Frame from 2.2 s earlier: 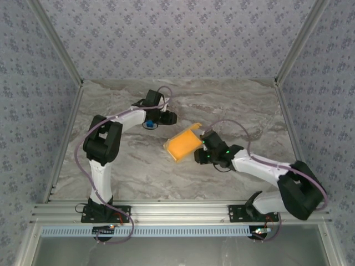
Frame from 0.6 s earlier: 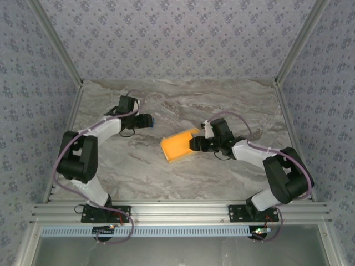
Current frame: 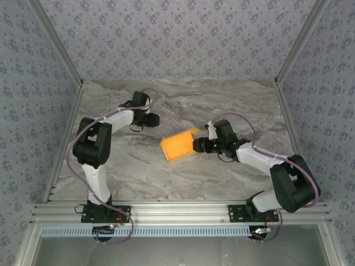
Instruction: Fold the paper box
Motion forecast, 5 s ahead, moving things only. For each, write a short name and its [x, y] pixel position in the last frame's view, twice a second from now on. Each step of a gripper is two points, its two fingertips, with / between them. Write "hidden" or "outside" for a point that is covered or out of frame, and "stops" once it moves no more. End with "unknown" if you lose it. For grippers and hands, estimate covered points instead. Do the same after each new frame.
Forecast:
small blue block: [150, 124] hidden [150, 111] [181, 142] hidden hidden hidden hidden hidden hidden [176, 146]
robot's left gripper: [147, 123]/[156, 122] [149, 122]/[155, 122] [142, 114]/[148, 114] [178, 143]/[183, 147] [181, 150]/[184, 155] [178, 146]/[181, 151] [179, 144]/[183, 151] [186, 142]/[192, 151] [156, 138]/[166, 144] [153, 149]/[165, 151] [157, 145]/[164, 146]
robot's right gripper: [194, 145]/[203, 145] [196, 144]/[206, 144] [207, 140]/[218, 139] [220, 135]/[231, 136] [221, 136]/[232, 138] [221, 137]/[232, 138] [221, 138]/[232, 139] [220, 138]/[231, 138] [201, 139]/[211, 135] [191, 134]/[199, 129] [191, 132]/[195, 129]

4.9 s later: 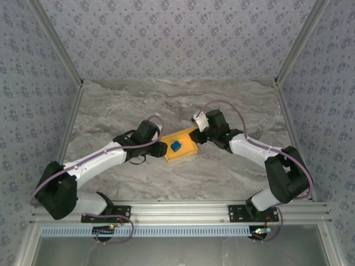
robot's left gripper: [155, 146]/[164, 148] [159, 142]/[162, 143] [160, 137]/[160, 137] [161, 135]/[161, 135] [161, 137]/[161, 137] [161, 140]/[161, 140] [160, 142]/[160, 142] [159, 144]/[160, 144] [159, 145]/[159, 145] [159, 145]/[159, 145] [157, 143]/[157, 143]
robot's right gripper: [191, 133]/[196, 129] [192, 132]/[194, 131] [192, 130]/[193, 130] [193, 130]/[193, 130] [193, 132]/[193, 132] [192, 136]/[193, 136] [193, 139]/[193, 139] [192, 142]/[193, 142] [193, 145]/[194, 145] [192, 146]/[199, 146] [193, 149]/[204, 147]

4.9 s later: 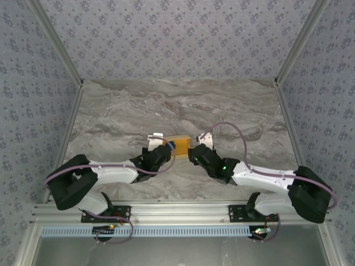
robot's left gripper: [157, 144]/[157, 144] [157, 143]/[157, 143] [157, 143]/[157, 143] [154, 145]/[159, 146] [152, 147]/[164, 150] [154, 155]/[167, 161] [146, 144]/[159, 145] [149, 145]/[159, 144] [152, 149]/[160, 148] [154, 148]/[164, 146] [150, 134]/[162, 133]
robot's right gripper: [192, 149]/[203, 147] [194, 135]/[205, 133] [185, 131]/[195, 130] [183, 137]/[193, 135] [183, 139]/[193, 138] [184, 141]/[194, 139] [185, 142]/[195, 140] [185, 143]/[195, 141] [184, 145]/[193, 144] [182, 134]/[191, 132] [187, 127]/[196, 124]

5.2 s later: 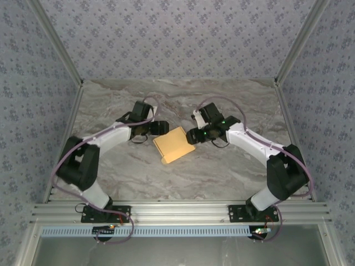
robot's left gripper: [155, 129]/[167, 128] [164, 137]/[174, 137] [164, 142]/[174, 141] [163, 145]/[169, 145] [163, 145]/[168, 145] [164, 145]/[169, 144] [164, 146]/[170, 144] [166, 142]/[170, 140] stops
robot's right gripper: [189, 139]/[199, 136] [190, 154]/[200, 152] [192, 154]/[200, 154] [189, 153]/[194, 155] [189, 150]/[191, 151] [190, 147]/[190, 147] [190, 146]/[190, 146] [190, 146]/[190, 146] [190, 144]/[190, 144] [190, 141]/[190, 141] [190, 141]/[190, 141]

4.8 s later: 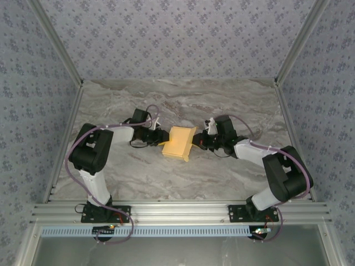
robot's left gripper: [169, 142]/[171, 141] [169, 142]/[172, 141] [170, 142]/[172, 140] [172, 141]/[174, 140] [173, 141]/[175, 140] [173, 141]/[175, 139] [173, 144]/[176, 142] [168, 141]/[174, 138] [166, 143]/[179, 148] [169, 145]/[184, 153] [175, 146]/[186, 152]
robot's right gripper: [190, 141]/[190, 142] [190, 141]/[190, 141] [190, 140]/[191, 141] [191, 137]/[191, 137] [190, 136]/[190, 136] [189, 135]/[189, 135] [186, 135]/[186, 135] stops

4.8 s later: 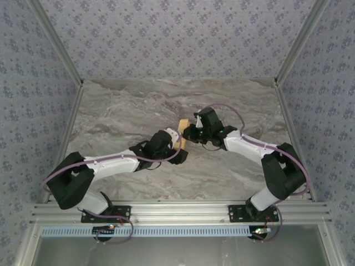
yellow paper box: [181, 139] [181, 139] [183, 138] [185, 137] [185, 135] [187, 145] [186, 150] stops
robot's left gripper: [173, 145]/[185, 152] [175, 146]/[185, 151] [175, 144]/[182, 148] [173, 141]/[178, 146] [172, 135]/[174, 142] [173, 142]/[174, 149] [173, 145]/[173, 152] stops
robot's right gripper: [184, 135]/[184, 135] [184, 135]/[185, 135] [185, 133]/[190, 135] [202, 122]/[210, 123] [207, 129]/[216, 126] [211, 137]/[220, 132] [208, 142]/[214, 138] [204, 146]/[209, 142] [204, 144]/[207, 143] [205, 141]/[206, 140] [206, 142]/[209, 140]

